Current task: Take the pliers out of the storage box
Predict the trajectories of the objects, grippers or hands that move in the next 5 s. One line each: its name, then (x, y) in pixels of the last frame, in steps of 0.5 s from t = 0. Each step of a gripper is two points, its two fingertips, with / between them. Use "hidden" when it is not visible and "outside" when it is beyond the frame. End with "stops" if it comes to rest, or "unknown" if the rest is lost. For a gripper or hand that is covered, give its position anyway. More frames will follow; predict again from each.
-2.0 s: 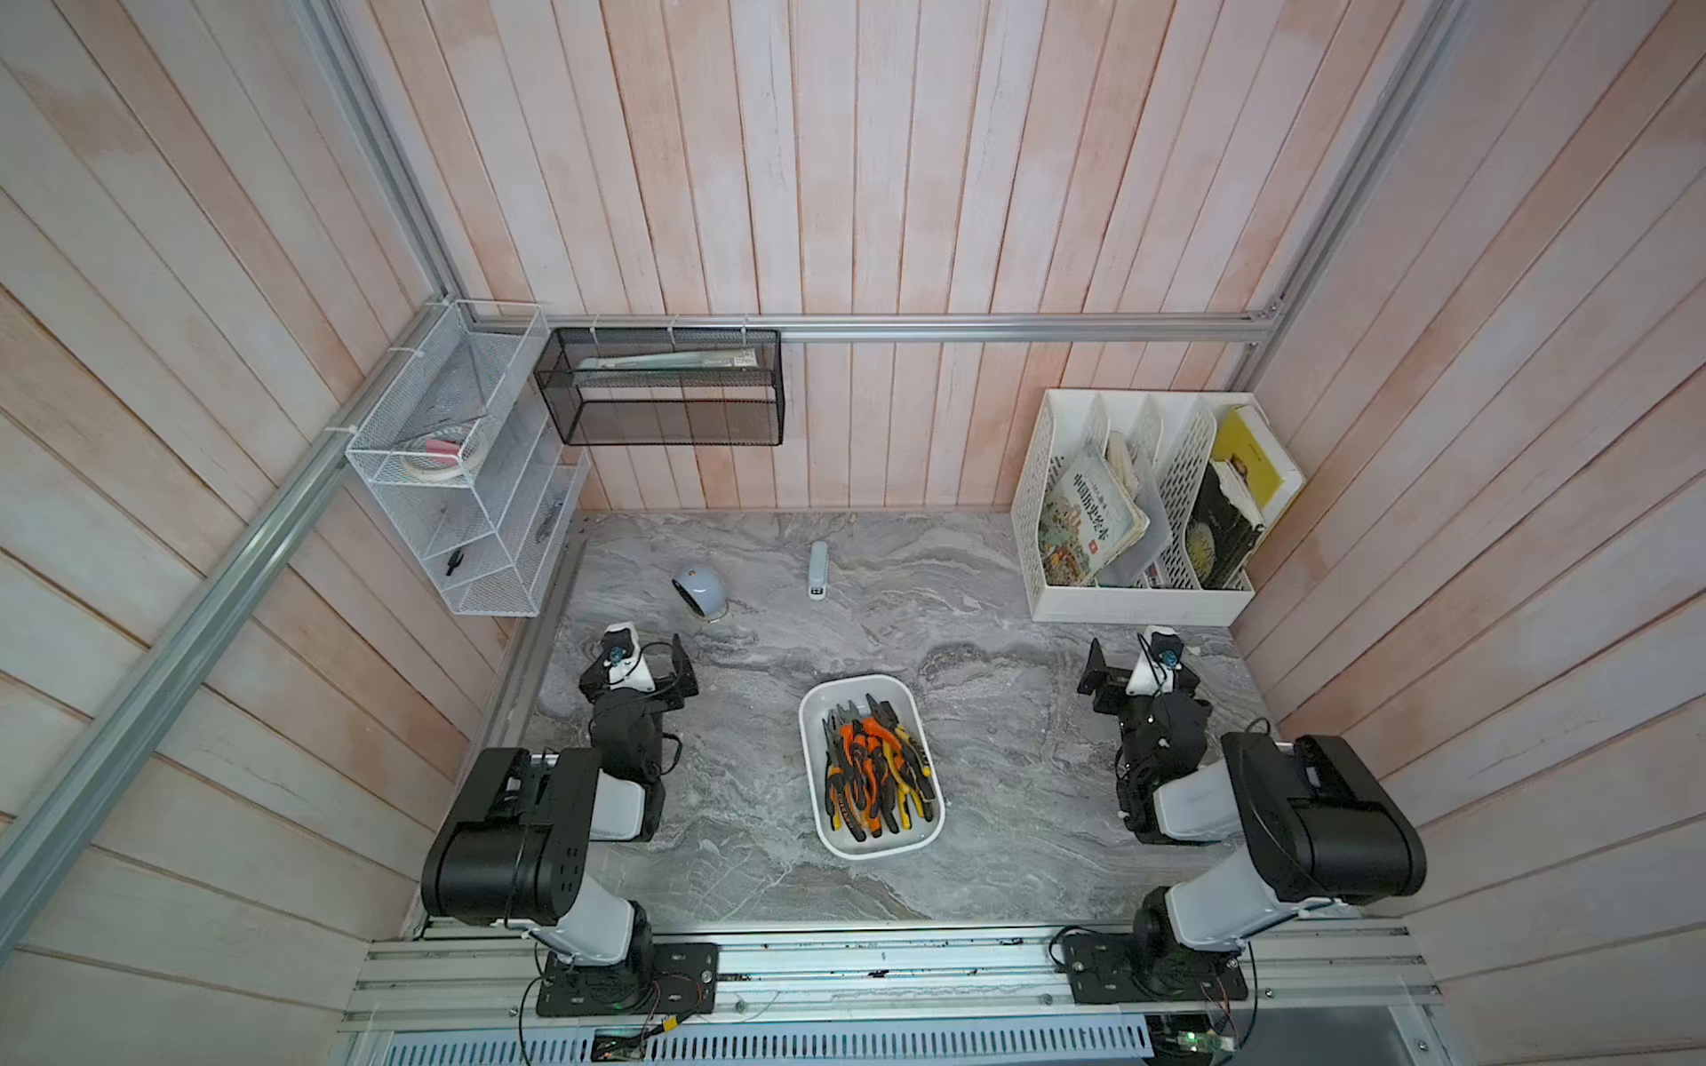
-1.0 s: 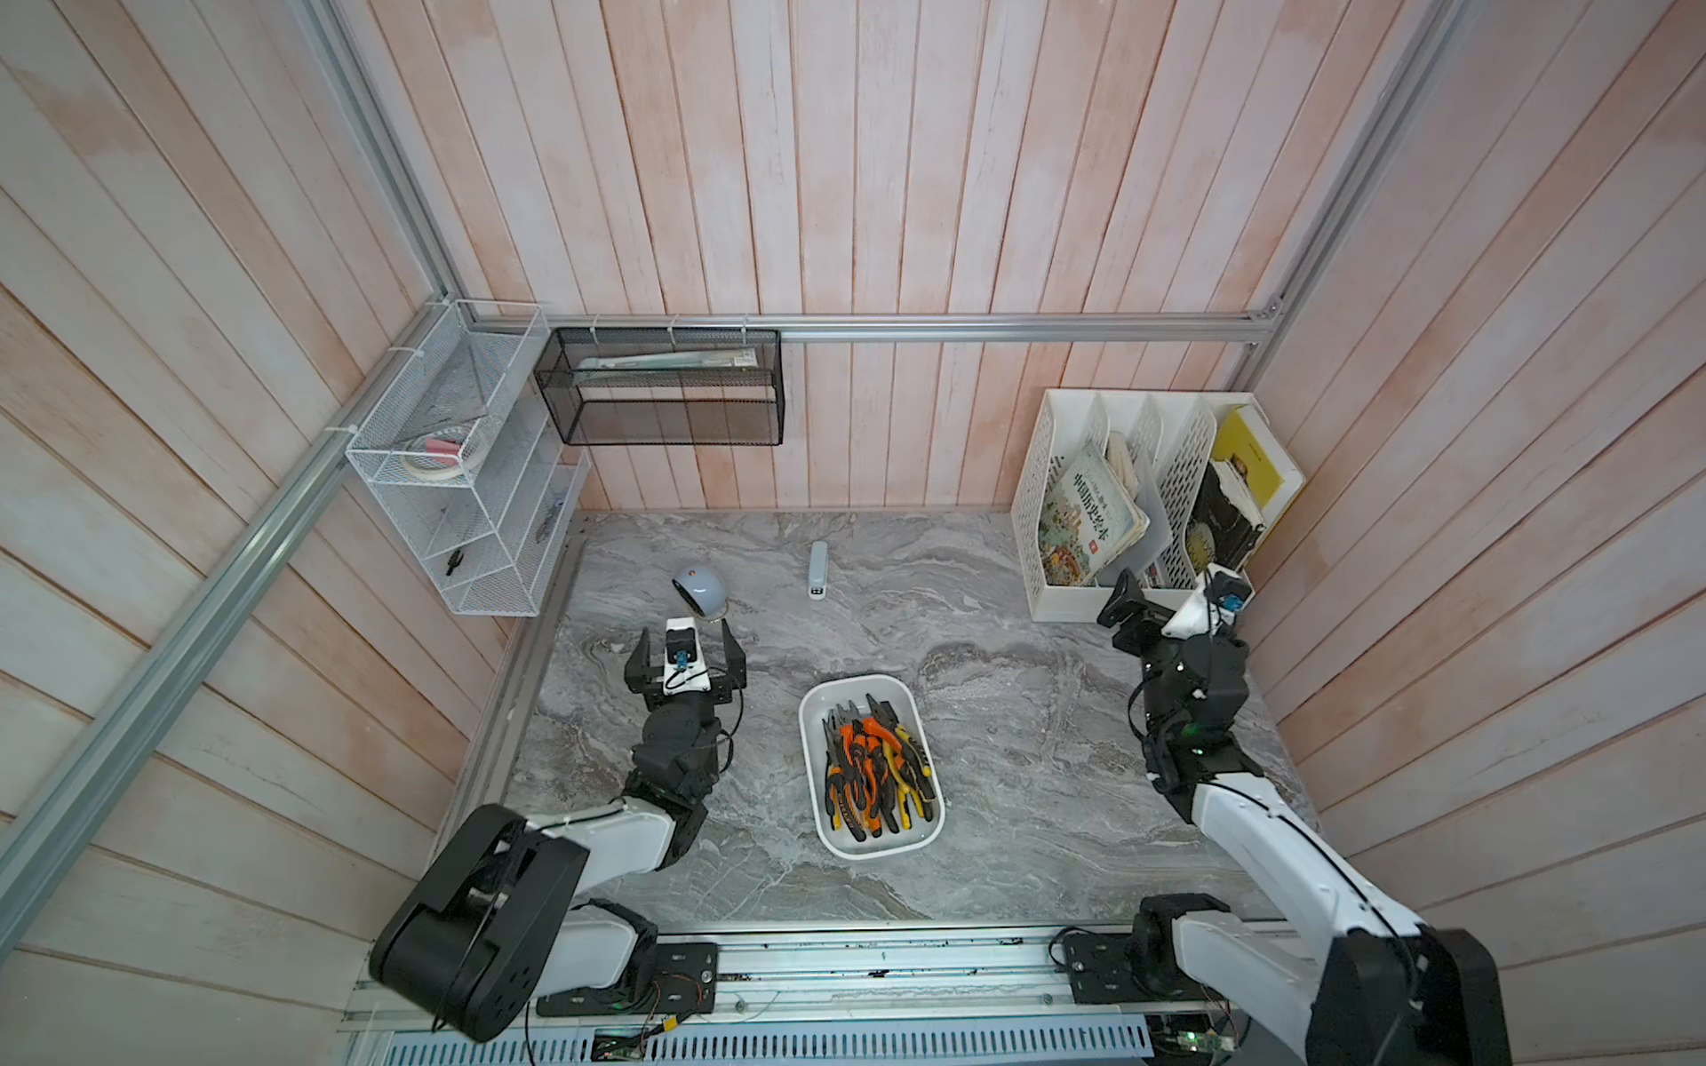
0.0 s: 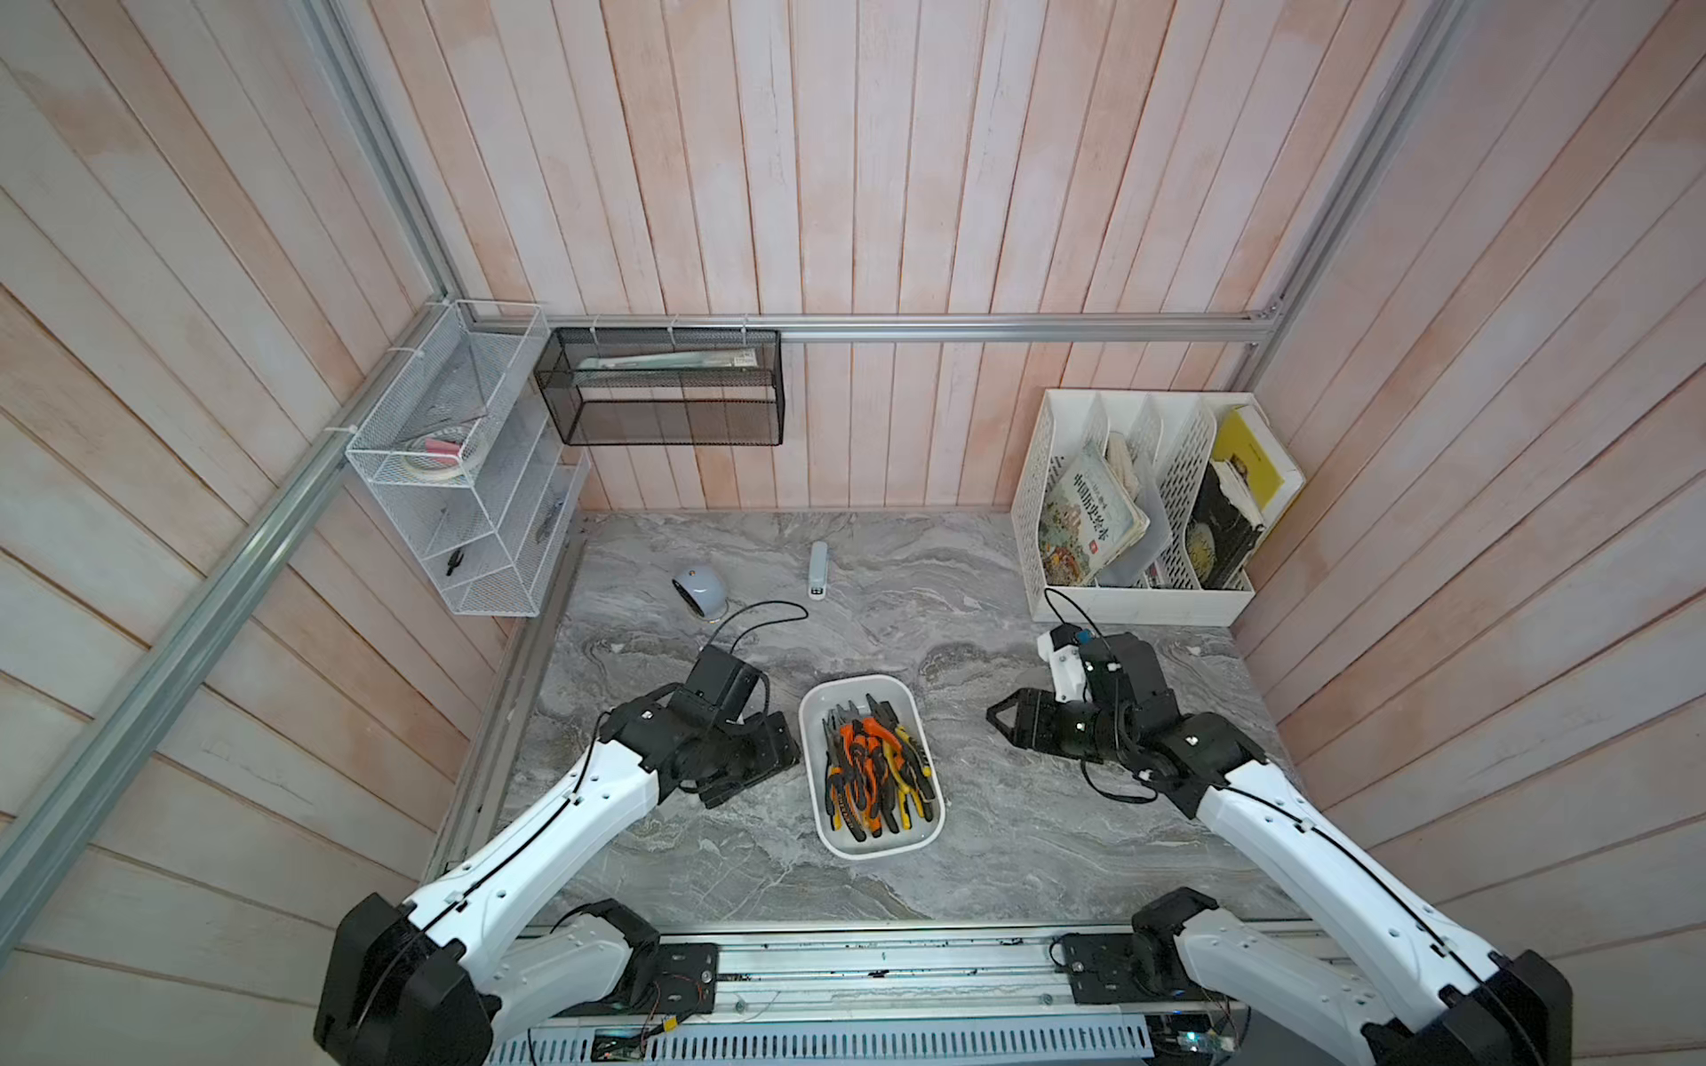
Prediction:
white storage box: (872, 765) (872, 765) (872, 765) (867, 766) (842, 773) (773, 778) stops
orange and black long-nose pliers: (882, 746) (882, 746) (882, 746) (877, 748) (853, 754) (786, 760) stops
yellow and black long-nose pliers: (904, 765) (904, 765) (904, 765) (899, 765) (874, 768) (805, 773) stops
grey and orange combination pliers: (864, 770) (864, 770) (864, 770) (859, 771) (837, 776) (768, 781) stops
bright orange pliers: (850, 789) (850, 789) (850, 789) (845, 790) (821, 797) (754, 805) stops
robot's left gripper: (746, 779)/(798, 752) (764, 788)/(810, 762) (779, 768)/(820, 752) (795, 764)/(814, 758) (778, 763)/(783, 762) (709, 765)/(725, 762) (655, 698)/(708, 680) (559, 728)/(623, 688) stops
robot's right gripper: (989, 713)/(1017, 719) (987, 730)/(1016, 739) (982, 734)/(1013, 744) (981, 740)/(1012, 751) (981, 741)/(1011, 752) (974, 748)/(1005, 757) (875, 685)/(908, 686) (776, 734)/(806, 724) (775, 758)/(801, 749) (775, 769)/(793, 762) (784, 763)/(792, 760)

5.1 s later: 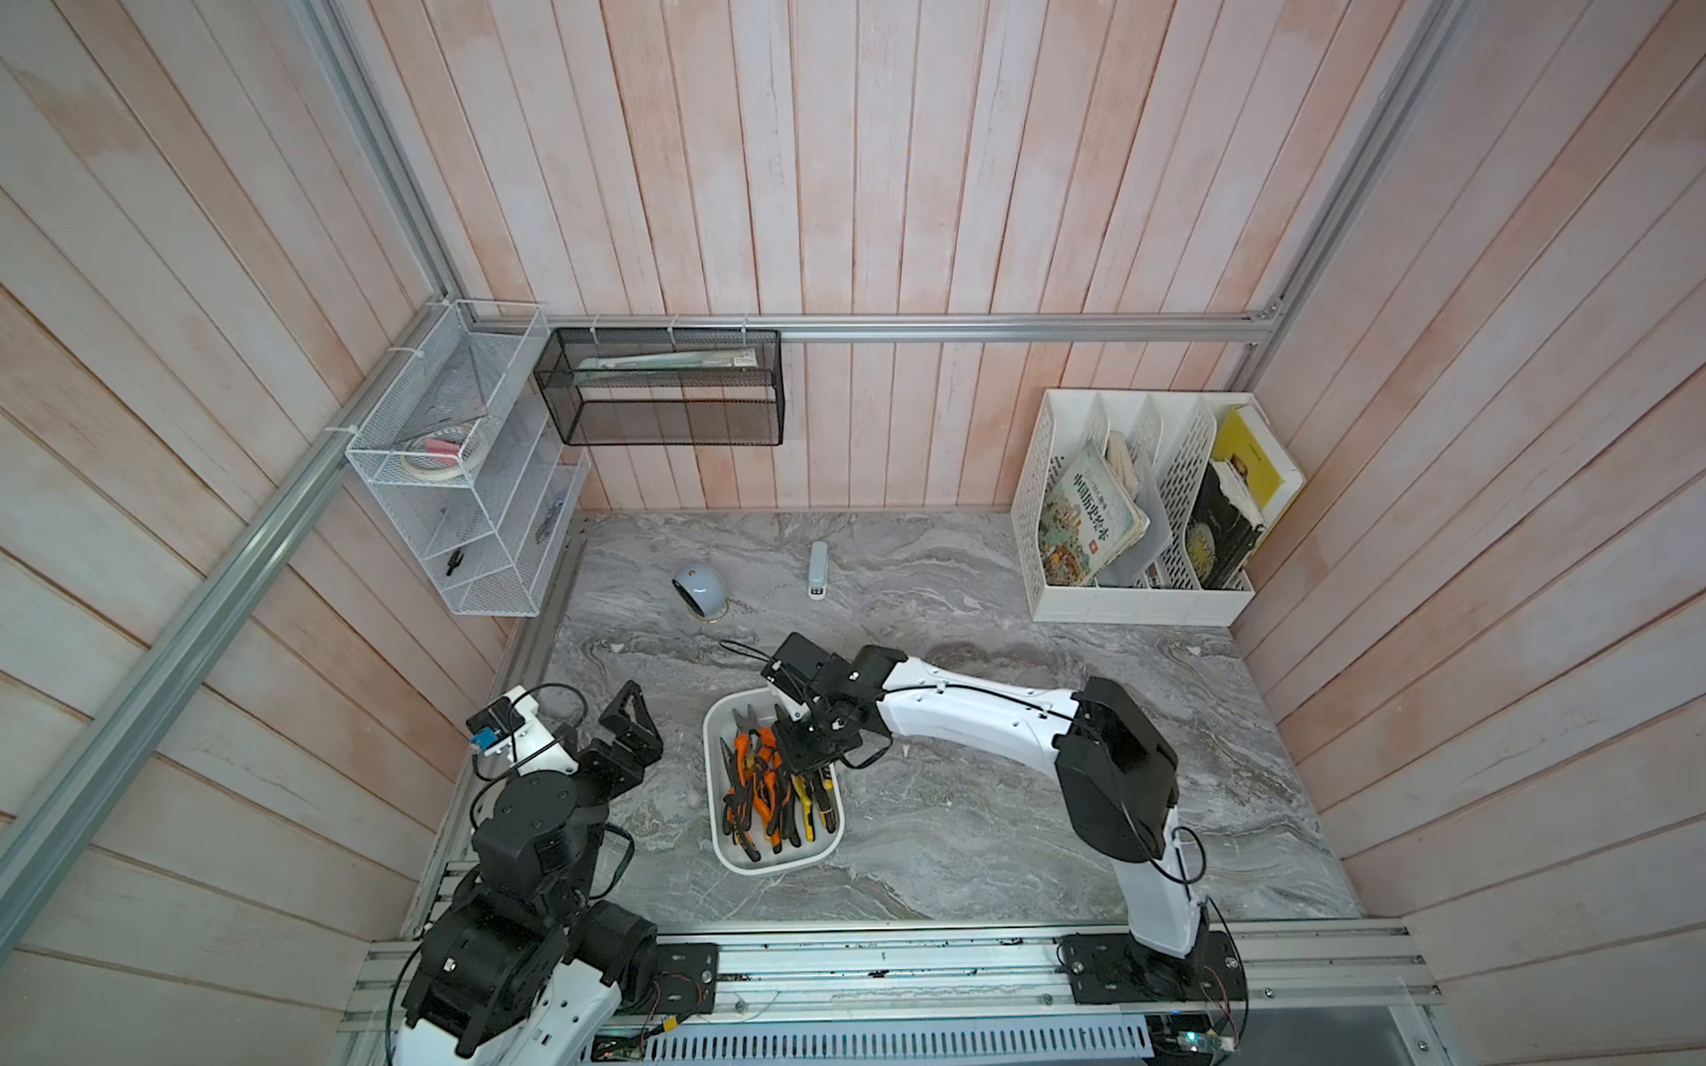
orange and black long-nose pliers: (781, 757) (851, 717) (939, 723) (940, 744) stops
robot's right gripper: (787, 762)/(796, 758) (859, 722)/(868, 719) (981, 740)/(991, 739) (970, 762)/(979, 761) (934, 752)/(973, 745) (899, 731)/(959, 731) (906, 755)/(966, 756) (909, 759)/(958, 757) (910, 760)/(958, 758) (860, 693)/(909, 690) (773, 750)/(814, 731)

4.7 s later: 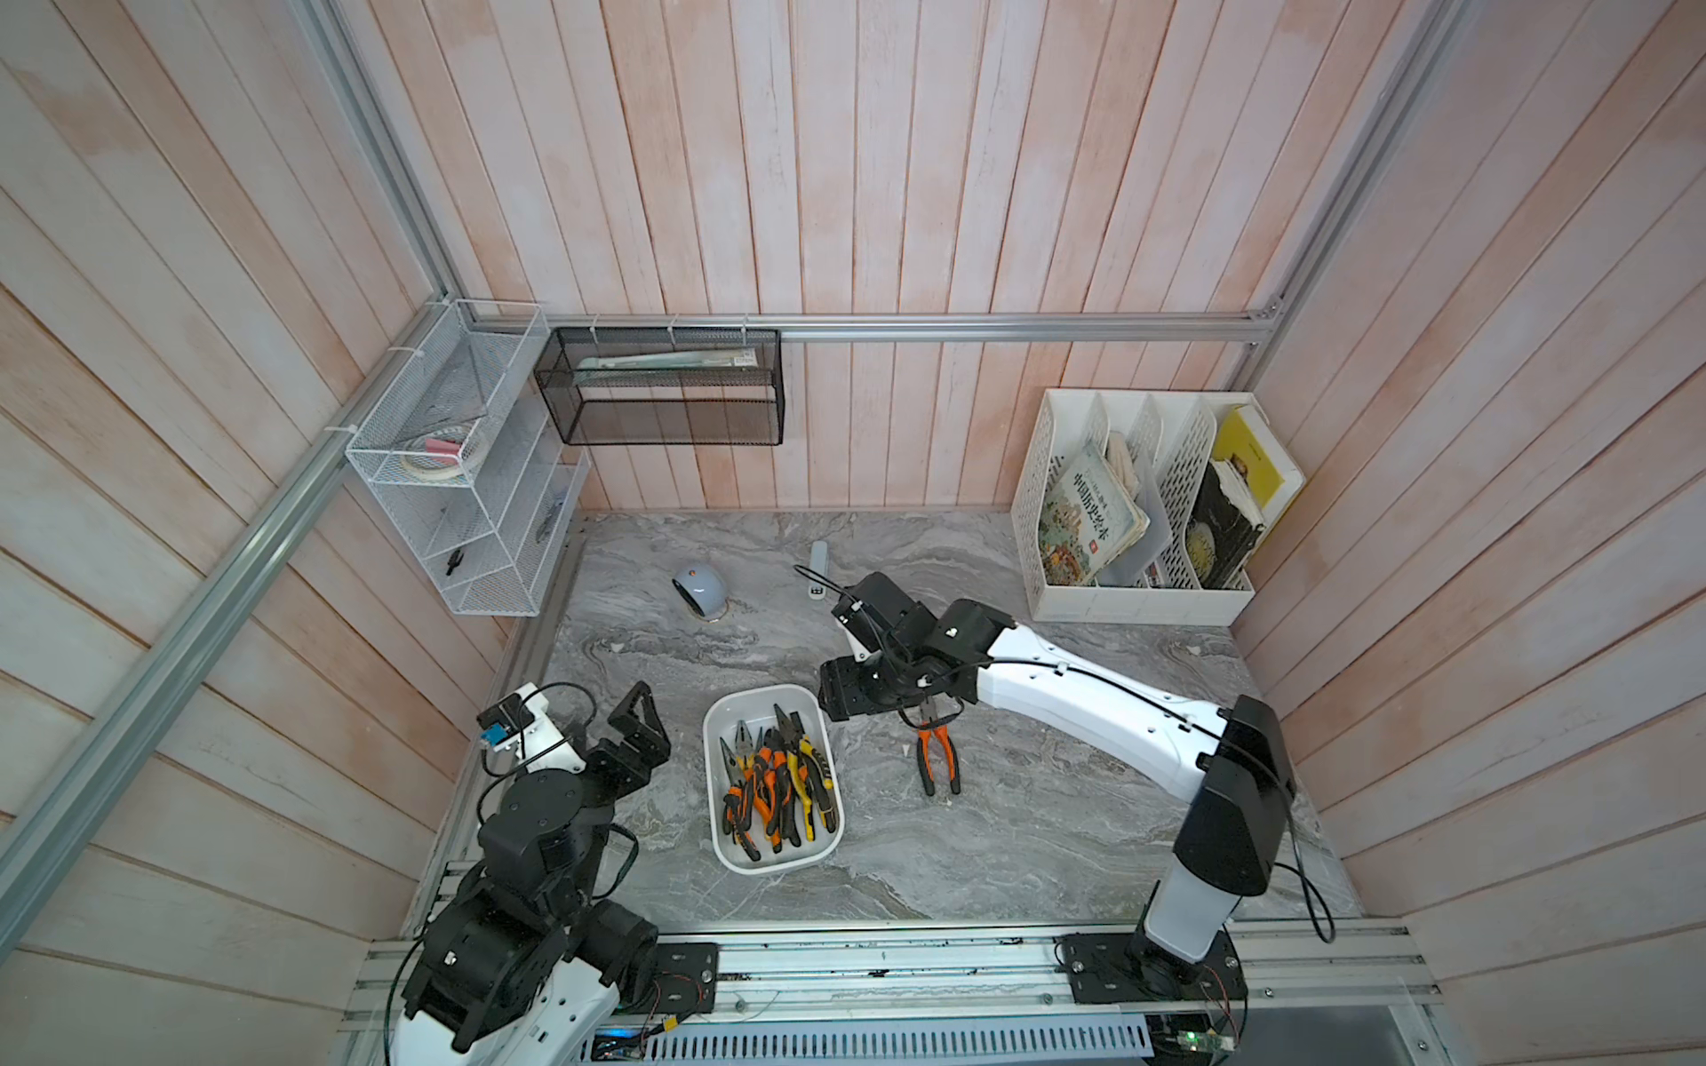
yellow and black long-nose pliers: (805, 773) (805, 773) (805, 773) (803, 769) (804, 752) (868, 713) (969, 725) (1009, 740) stops
robot's right gripper: (822, 702)/(867, 694) (774, 753)/(814, 732) (776, 765)/(812, 745) (788, 764)/(809, 753) (801, 752)/(809, 748) (858, 704)/(867, 701) (1031, 726)/(1041, 725) (1021, 742)/(1031, 741) (995, 732)/(1025, 728) (975, 723)/(1036, 731) (969, 746)/(1021, 752)

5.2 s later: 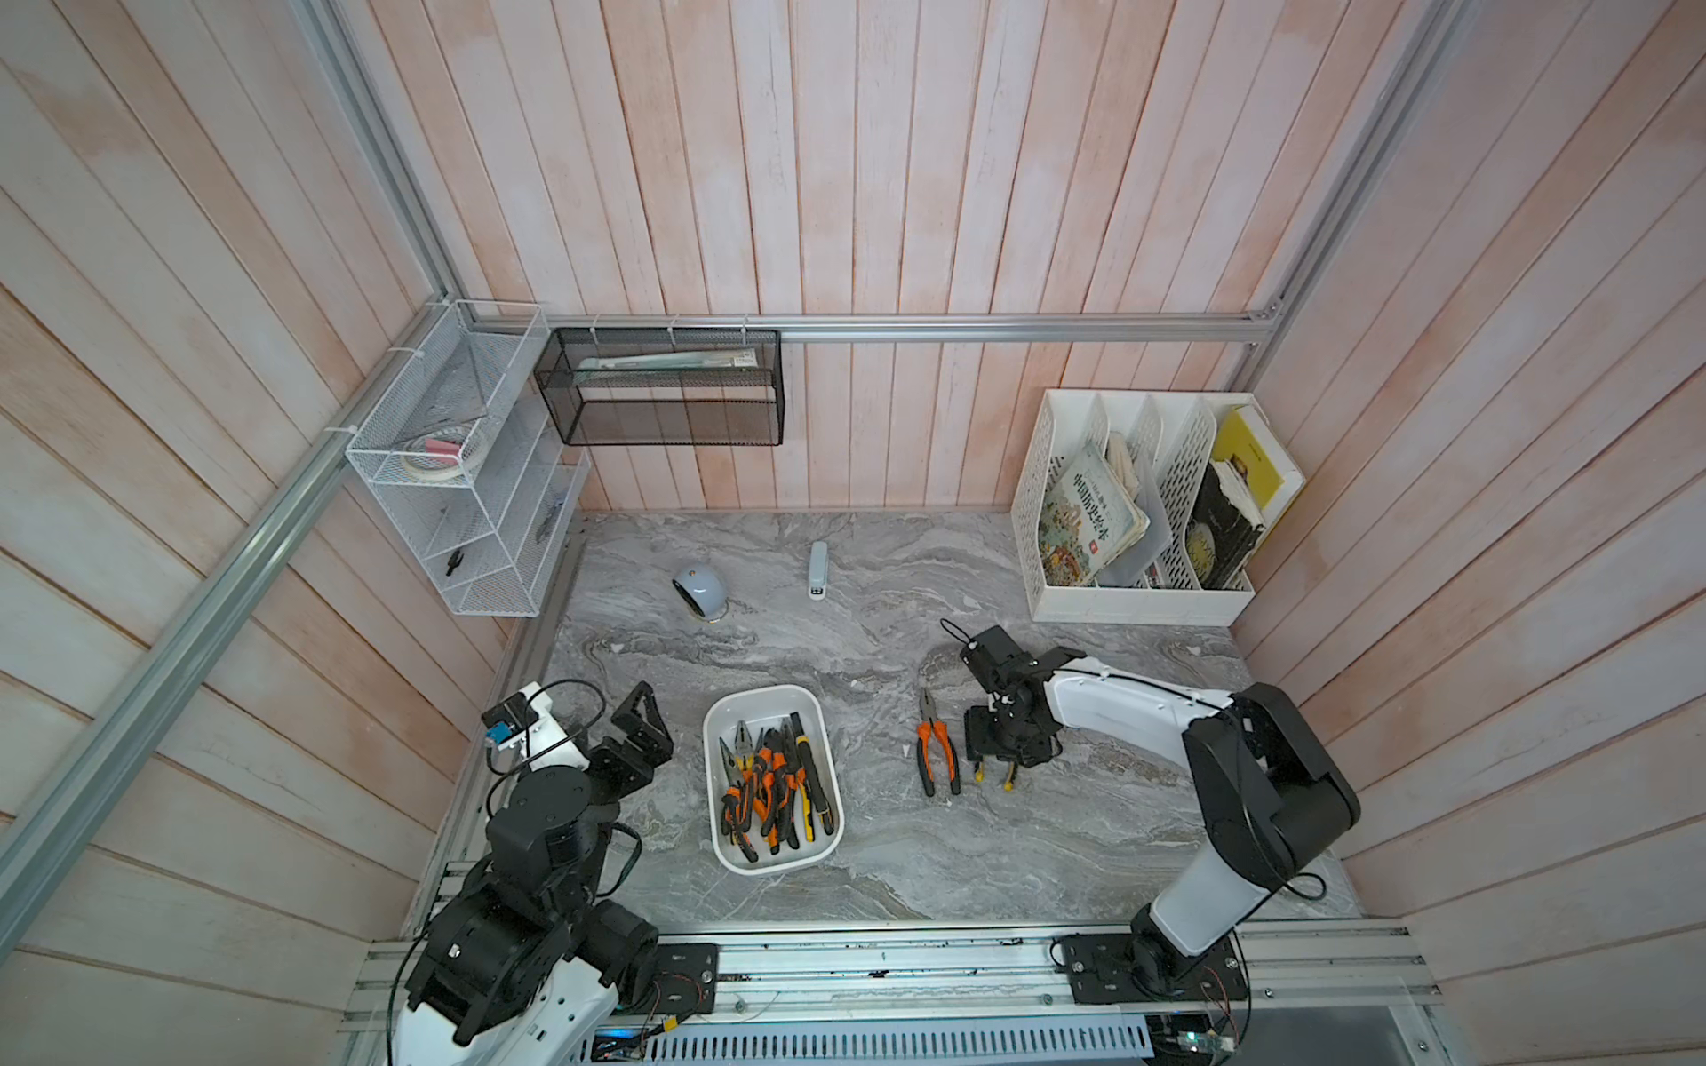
grey and orange combination pliers: (768, 781) (768, 781) (768, 781) (768, 781) (768, 781) (768, 781) (766, 775) (780, 755) (823, 723) (852, 728) (871, 738)
robot's left gripper: (582, 723)/(647, 687) (583, 723)/(647, 687) (586, 722)/(651, 686) (593, 721)/(659, 685) (590, 721)/(656, 686) (593, 721)/(659, 687) (610, 718)/(678, 687) (618, 717)/(686, 688) stops
robot's right gripper: (973, 753)/(1015, 755) (975, 758)/(1019, 755) (932, 682)/(975, 681) (797, 729)/(832, 727) (745, 754)/(777, 753) (735, 780)/(764, 778) (734, 796)/(758, 794) (749, 782)/(757, 781) (800, 731)/(807, 730) (846, 746)/(853, 747) (845, 755)/(852, 756)

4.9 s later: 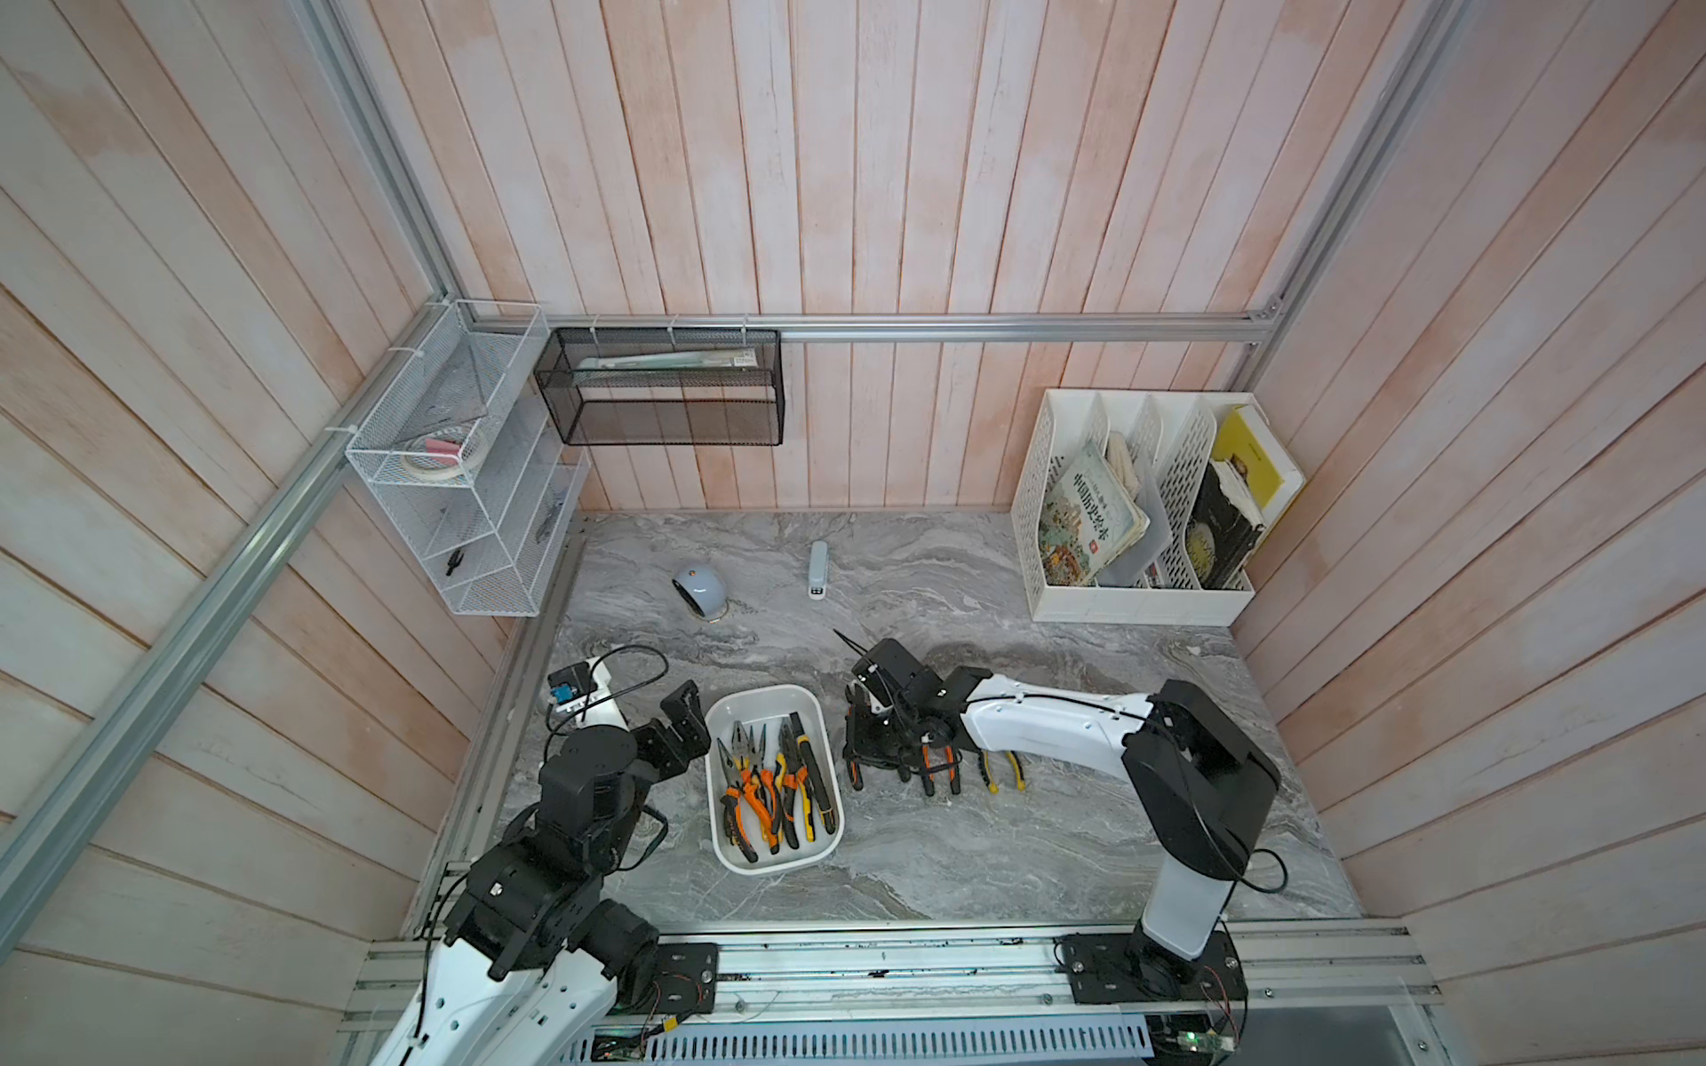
robot's right gripper: (846, 753)/(853, 755) (839, 742)/(865, 749) (830, 684)/(871, 691) (840, 702)/(878, 701) (839, 706)/(872, 704) (839, 702)/(867, 700) (852, 704)/(865, 702) (845, 700)/(875, 696) (812, 661)/(843, 659) (752, 780)/(779, 775) (722, 798)/(750, 792)

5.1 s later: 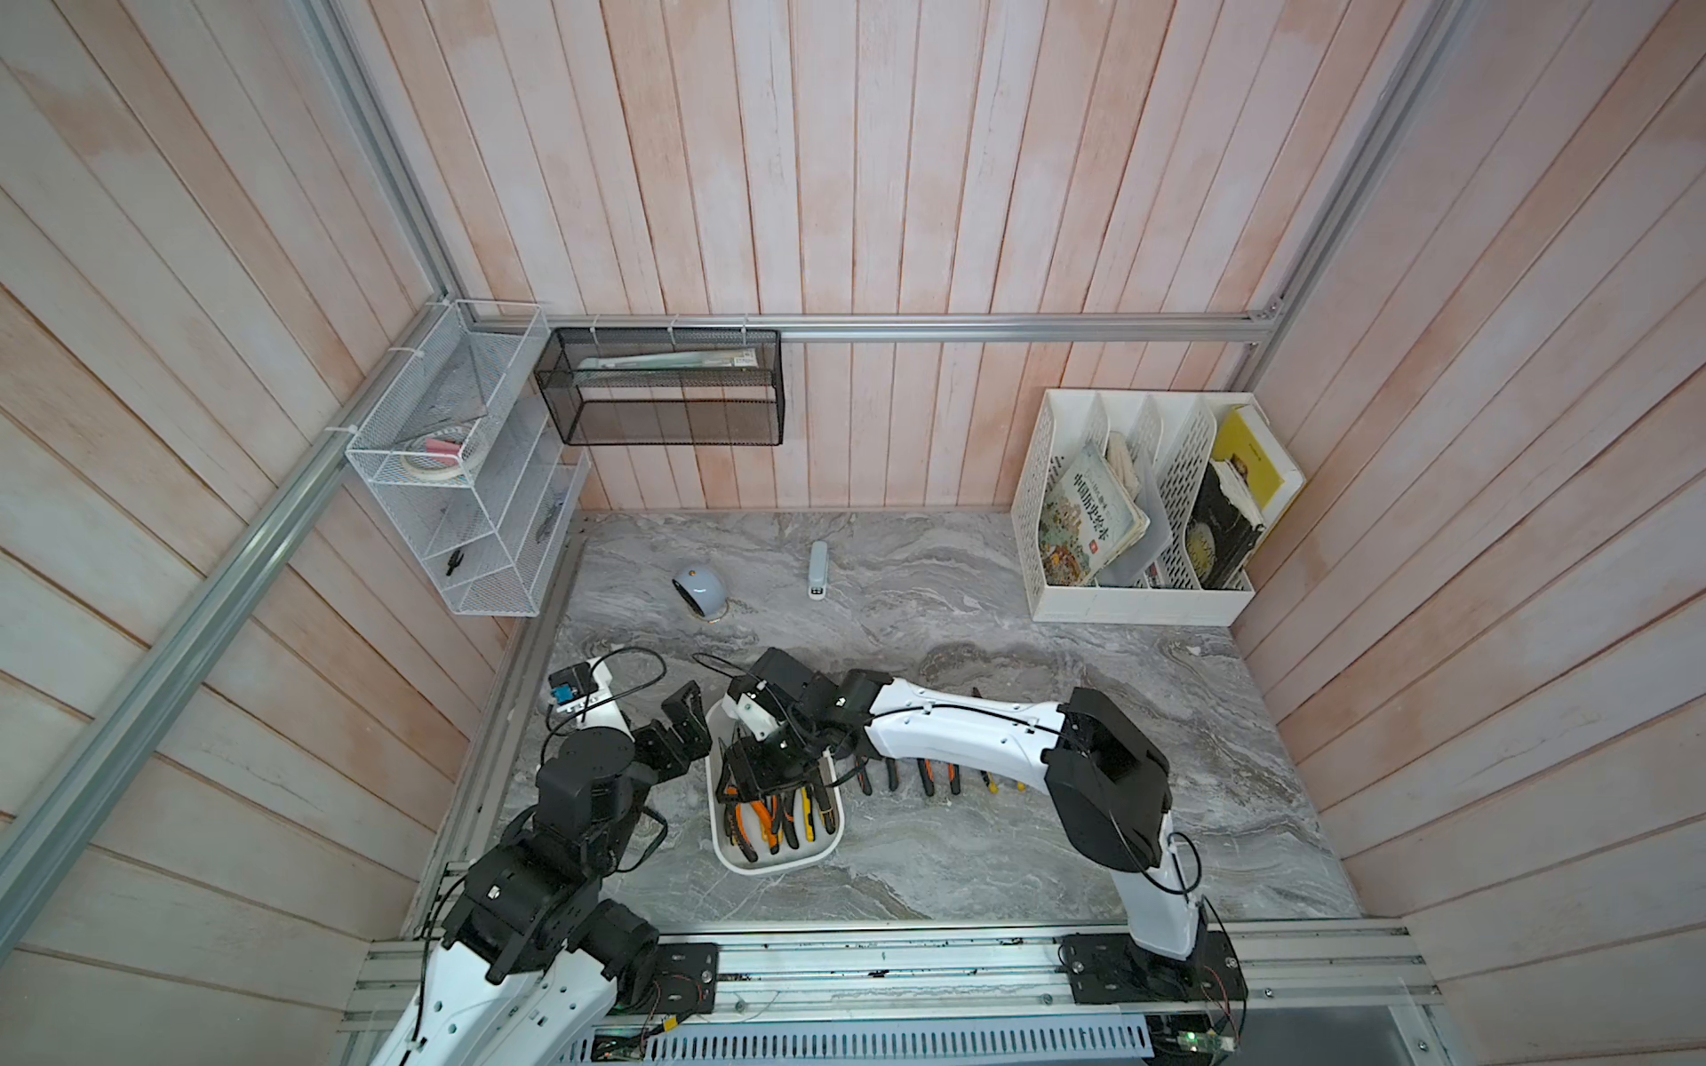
bright orange pliers: (749, 810) (749, 810) (749, 810) (749, 810) (749, 810) (755, 816) (771, 805) (801, 773) (915, 726) (1057, 750) (1066, 742)
robot's right gripper: (718, 798)/(750, 789) (724, 777)/(759, 769) (716, 768)/(746, 759) (722, 772)/(749, 762) (722, 773)/(747, 764) (718, 782)/(734, 776) (735, 775)/(745, 771) (757, 728)/(767, 724) (903, 664)/(914, 662) (1044, 709)/(1055, 708) (1056, 695)/(1067, 695)

